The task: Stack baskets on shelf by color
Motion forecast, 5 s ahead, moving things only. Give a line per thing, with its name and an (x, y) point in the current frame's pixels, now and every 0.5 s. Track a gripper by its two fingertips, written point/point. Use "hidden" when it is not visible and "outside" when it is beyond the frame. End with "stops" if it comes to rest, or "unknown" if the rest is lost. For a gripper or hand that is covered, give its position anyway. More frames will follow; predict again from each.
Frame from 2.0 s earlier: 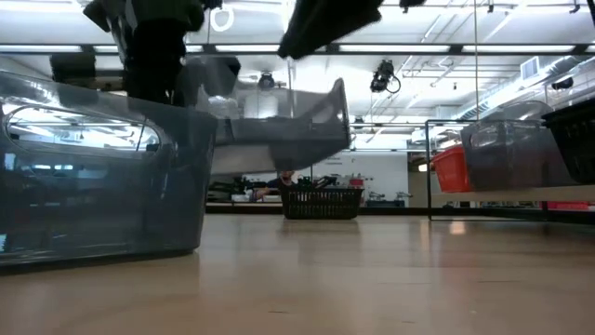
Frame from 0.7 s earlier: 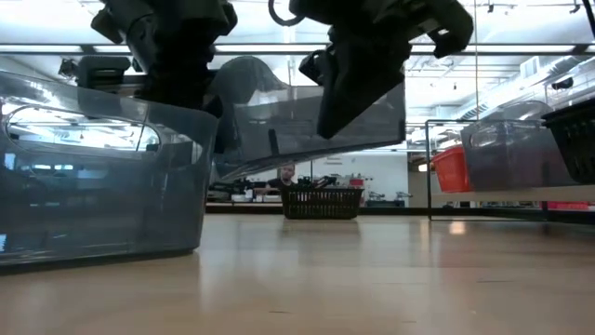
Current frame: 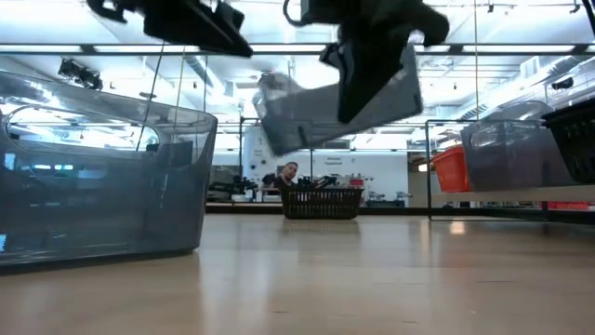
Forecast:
translucent gray plastic bin: (339, 102) (400, 47) (480, 30) (522, 54) (531, 76) (531, 71) (533, 90) (532, 120) (530, 132) stops
robot's left gripper: (249, 52)/(229, 46) (251, 50)/(240, 44) (252, 62)/(245, 54) (252, 63)/(246, 53) (251, 68)/(246, 58) (250, 71)/(245, 62) (250, 71)/(245, 61) (250, 71)/(245, 61) (250, 71)/(245, 60) (250, 70)/(245, 60) (242, 76)/(237, 63)
robot's right gripper: (343, 120)/(342, 120) (397, 52)/(397, 53) outside/(485, 0) (550, 48)/(549, 49) (572, 74)/(571, 75) (572, 75)/(571, 75) (590, 110)/(588, 110) (592, 114)/(587, 114) outside/(574, 113) (583, 50)/(557, 66) (471, 6)/(449, 26)

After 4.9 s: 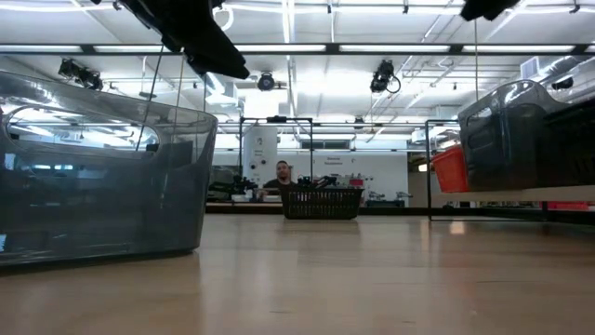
translucent gray plastic bin: (91, 173) (91, 173) (91, 173) (91, 173) (91, 173) (83, 175) (82, 179) (93, 171) (149, 145) (187, 175) (193, 184)
robot's left gripper: (246, 75)/(242, 64) (173, 108)/(162, 89) (91, 133)/(78, 120) (72, 142)/(62, 132) (48, 138)/(30, 124) (59, 170)/(43, 168) (144, 174)/(131, 178) (197, 165)/(196, 165) (250, 137)/(249, 138) (269, 123)/(257, 133) (216, 124)/(209, 130)
robot's right gripper: outside/(465, 19) (395, 72)/(381, 80) (362, 74)/(351, 80) (363, 76)/(352, 82) (363, 77)/(352, 83) (362, 76)/(351, 82) (334, 70)/(328, 74) (337, 83)/(331, 87) (322, 14)/(309, 30) (322, 19)/(309, 35) (332, 61)/(312, 62)

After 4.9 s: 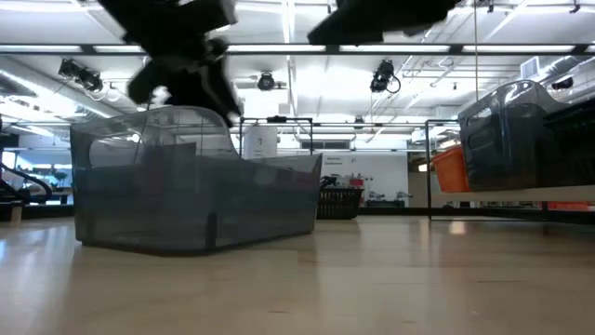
translucent gray plastic bin: (193, 184) (193, 184) (193, 184) (199, 185) (237, 190) (255, 191) (257, 191) (264, 191) (311, 133) (381, 55) (460, 52)
robot's left gripper: (239, 114)/(231, 124) (166, 148)/(165, 149) (163, 151)/(161, 155) (166, 164)/(164, 166) (159, 164)/(155, 168) (158, 156)/(155, 164) (152, 158)/(149, 165) (153, 158)/(149, 165) (148, 157)/(144, 165) (161, 146)/(159, 153) (202, 133)/(202, 139)
robot's right gripper: (328, 35)/(311, 43) (279, 141)/(262, 127) (281, 143)/(258, 134) (286, 193)/(266, 182) (276, 184)/(268, 178) (289, 172)/(288, 172) (265, 160)/(256, 157) (293, 195)/(289, 193) (308, 152)/(307, 152) (408, 39)/(407, 39) (519, 21)/(519, 21)

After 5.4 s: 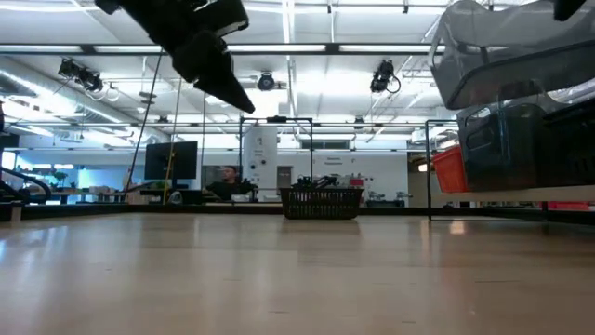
translucent gray plastic bin: (522, 50) (532, 69) (537, 76) (536, 76) (536, 97) (532, 118) stops
black slotted basket: (322, 203) (322, 203) (322, 203) (322, 203) (322, 203) (322, 203) (322, 203) (322, 203) (332, 199) (342, 167) (342, 138)
robot's left gripper: (252, 108)/(252, 110) (261, 110)/(262, 108) (272, 97)/(273, 92) (275, 106)/(276, 102) (286, 124)/(289, 121) (297, 126)/(302, 125) (305, 163)/(309, 165) (294, 191)/(298, 198) (304, 197)/(304, 197) (308, 145)/(308, 145) (295, 127)/(295, 127)
robot's right gripper: (564, 18)/(563, 19) outside outside outside outside outside outside outside outside outside outside

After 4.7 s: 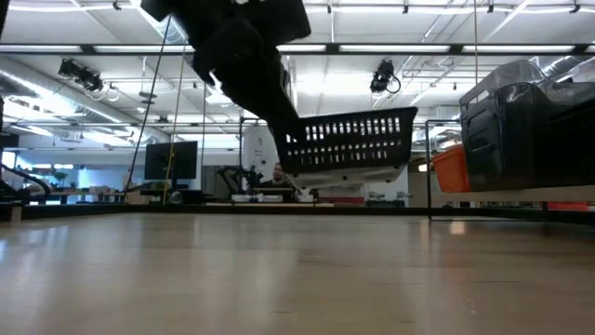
black slotted basket: (345, 147) (339, 131) (341, 130) (342, 129) (343, 134) (387, 99) (496, 39) (565, 31) (587, 65) (586, 122) (586, 135)
robot's left gripper: (303, 136)/(302, 136) (288, 120)/(288, 120) (280, 130)/(280, 130) (283, 115)/(283, 115) (289, 104)/(287, 102) outside outside (276, 6)/outside (272, 1)/outside outside (256, 8)/outside
robot's right gripper: outside outside (395, 50)/(382, 67) (376, 120)/(367, 131) (369, 128)/(368, 128) (405, 104)/(405, 105) outside outside outside outside outside

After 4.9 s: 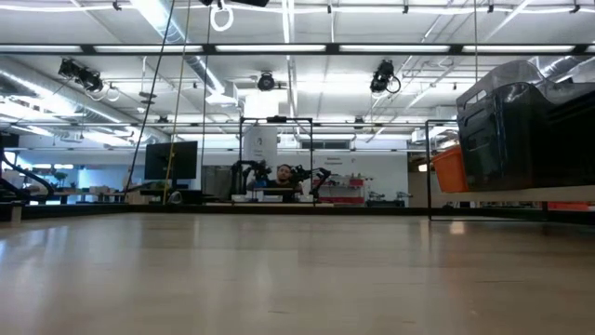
orange slotted basket: hidden hidden hidden hidden hidden hidden (109, 200) (213, 190) (251, 185) (277, 200) (277, 201)
robot's left gripper: outside (128, 43)/(112, 30) outside outside outside outside (111, 198)/(111, 198) (250, 169)/(250, 169) (276, 150)/(276, 149) (264, 155)/(267, 152) (231, 121)/(232, 119)
robot's right gripper: outside outside outside outside outside/(341, 7) (321, 8)/(318, 25) outside/(317, 15) (324, 1)/(319, 21) (322, 4)/(318, 24) (322, 25)/(319, 41) (303, 91)/(305, 96)

